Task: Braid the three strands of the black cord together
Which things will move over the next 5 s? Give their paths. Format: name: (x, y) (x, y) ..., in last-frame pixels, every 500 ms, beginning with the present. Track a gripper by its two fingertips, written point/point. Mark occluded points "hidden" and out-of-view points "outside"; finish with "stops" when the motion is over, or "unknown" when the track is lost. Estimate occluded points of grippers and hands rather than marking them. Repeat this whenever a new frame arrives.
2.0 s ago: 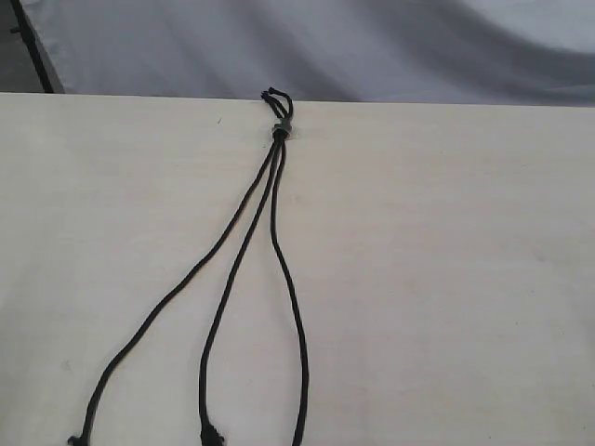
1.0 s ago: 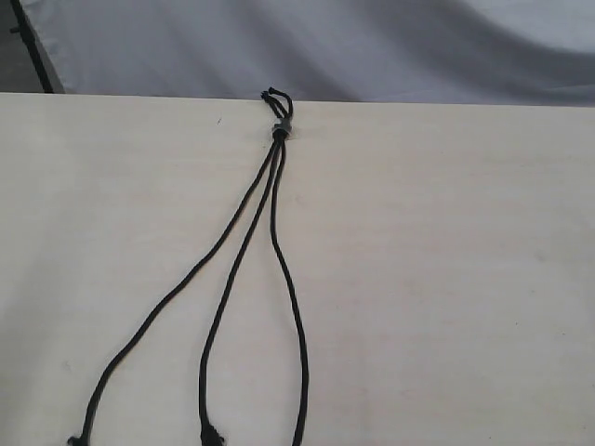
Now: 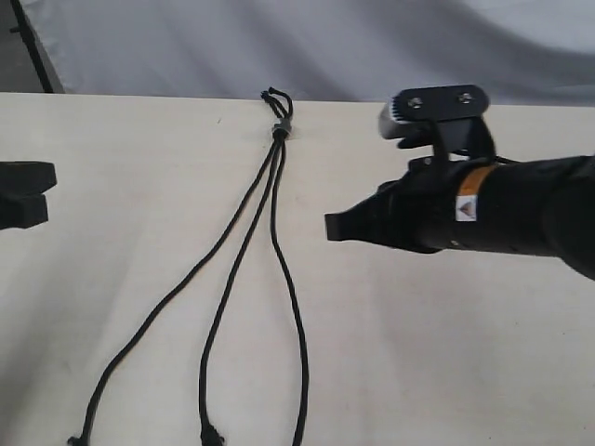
black three-strand cord: (232, 276) (232, 276) (233, 276) (233, 274) (234, 272) (246, 265) (275, 248) (279, 253) (280, 258) stops
robot's left gripper: (49, 172)/(50, 172) (6, 125)/(6, 125) (76, 225)/(76, 225) (77, 226)/(77, 226) (77, 226)/(77, 226) (77, 226)/(77, 226) (77, 226)/(77, 226) (71, 225)/(94, 229) (134, 221)/(173, 231) (283, 301)/(316, 325) (273, 316)/(307, 341)
robot's right gripper: (366, 215)/(366, 215) (337, 229)/(337, 229) (264, 280)/(289, 268) (186, 390)/(227, 358) (202, 399)/(209, 392) (288, 251)/(290, 250) (484, 223)/(486, 222) (478, 269)/(480, 269) (445, 271)/(491, 266) (449, 233)/(503, 226) (450, 234)/(504, 226)

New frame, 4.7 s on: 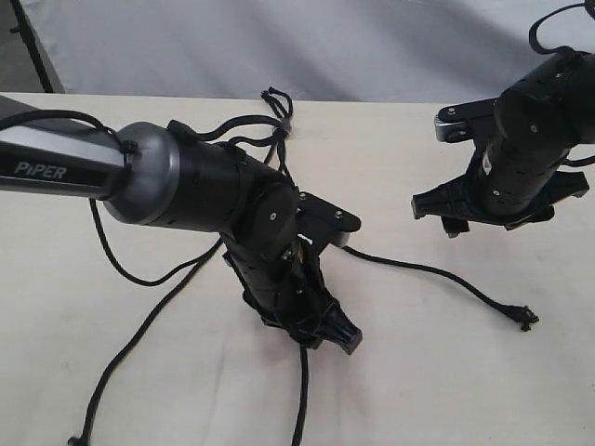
black three-strand cord: (283, 262) (277, 262) (260, 249) (253, 212) (253, 193) (250, 210) (252, 237) (264, 244) (273, 249) (275, 249) (281, 249)
robot's left gripper: (292, 317)/(325, 342) (274, 319)/(302, 341) (269, 291)/(271, 293) (153, 237)/(155, 238) (140, 181)/(142, 183) (123, 205)/(124, 206) (238, 325)/(239, 327) (177, 261)/(179, 264) (120, 282)/(140, 300) (141, 254)/(148, 261) (146, 186)/(147, 187)
robot's right gripper: (450, 233)/(504, 226) (450, 234)/(504, 226) (449, 233)/(503, 225) (446, 230)/(500, 223) (444, 228)/(498, 220) (444, 228)/(498, 220) (444, 227)/(498, 220) (416, 240)/(468, 234) (306, 297)/(355, 273) (298, 350)/(345, 325) (305, 344)/(307, 343)

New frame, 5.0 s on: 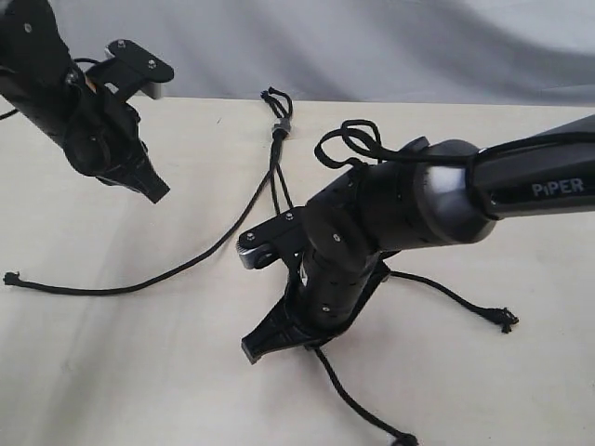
black three-strand cord: (281, 249) (286, 225) (286, 230) (277, 234) (268, 238) (270, 240) (273, 247) (273, 247) (273, 247) (271, 247) (258, 243)
robot's left gripper: (146, 186)/(147, 187) (143, 187)/(143, 188) (143, 186)/(144, 187) (145, 186)/(145, 187) (145, 187)/(145, 187) (147, 187)/(148, 187) (203, 218)/(204, 218) (278, 296)/(307, 314) (273, 290)/(305, 301) (271, 304)/(295, 314) (276, 287)/(277, 288)
robot's right gripper: (305, 344)/(307, 343) (380, 230)/(382, 228) (395, 265)/(396, 264) (296, 335)/(297, 333) (388, 217)/(389, 216) (423, 220)/(425, 219) (404, 227)/(473, 201) (450, 202)/(526, 183) (448, 202)/(524, 185) (444, 201)/(520, 185) (442, 202)/(516, 186)

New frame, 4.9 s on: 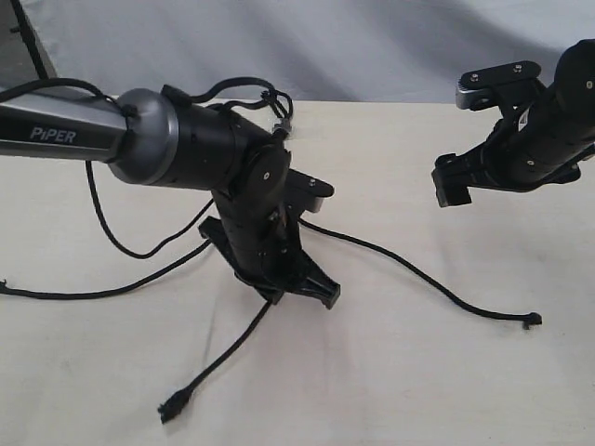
black three-strand cord: (260, 247) (247, 229) (245, 237) (274, 260) (294, 273) (294, 273) (289, 273) (280, 272) (269, 265) stops
robot's left gripper: (282, 301)/(284, 302) (188, 199)/(189, 200) (165, 228)/(165, 229) (254, 344)/(254, 345) (217, 273)/(217, 273) (237, 284)/(242, 287) (265, 305)/(291, 321) (250, 284)/(251, 284) (163, 241)/(164, 242) (147, 253)/(178, 272) (125, 161)/(128, 163)
robot's right gripper: (442, 202)/(517, 186) (441, 202)/(516, 186) (440, 199)/(515, 183) (440, 199)/(515, 183) (440, 199)/(515, 183) (437, 196)/(512, 182) (436, 200)/(510, 186) (436, 200)/(509, 185) (431, 199)/(505, 188) (354, 228)/(420, 198) (245, 293)/(307, 235)

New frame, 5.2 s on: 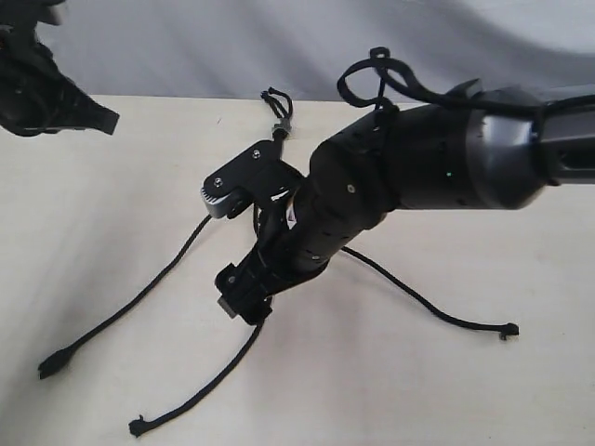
black three-strand cord: (264, 264) (267, 264) (279, 261) (286, 247) (277, 260) (263, 275) (266, 270) stops
robot's left gripper: (87, 120)/(87, 120) (51, 71)/(52, 72) (52, 70)/(53, 70) (53, 70)/(53, 70) (53, 70)/(53, 70) (53, 70)/(53, 70) (53, 70)/(53, 70) (82, 91)/(82, 91) (248, 213)/(255, 219) (256, 287)/(292, 316) (260, 310)/(287, 331)
robot's right gripper: (235, 307)/(297, 251) (228, 329)/(286, 279) (279, 277)/(281, 274) (343, 219)/(345, 216) (345, 256)/(346, 253) (275, 276)/(276, 273) (356, 237)/(357, 235) (345, 231)/(376, 186) (401, 161)/(450, 122) (408, 159)/(458, 121) (407, 157)/(458, 119)

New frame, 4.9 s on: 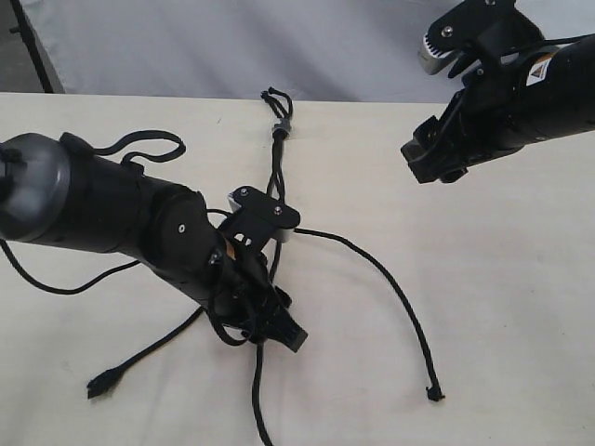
black three-strand cord: (270, 271) (270, 271) (260, 275) (255, 263) (244, 269) (241, 279) (247, 282) (252, 286) (253, 286) (254, 286) (260, 286)
robot's left gripper: (256, 309)/(289, 335) (266, 313)/(285, 328) (284, 317)/(285, 318) (230, 246)/(231, 247) (194, 245)/(195, 246) (237, 313)/(237, 314) (207, 279)/(208, 280) (189, 239)/(219, 264) (104, 95)/(105, 96) (89, 77)/(89, 77) (89, 77)/(89, 77)
robot's right gripper: (407, 157)/(458, 119) (407, 157)/(458, 119) (407, 155)/(458, 117) (407, 154)/(458, 116) (407, 153)/(458, 115) (407, 152)/(458, 114) (407, 153)/(458, 115) (392, 157)/(445, 128) (233, 294)/(281, 248) (226, 353)/(273, 312) (260, 329)/(262, 327)

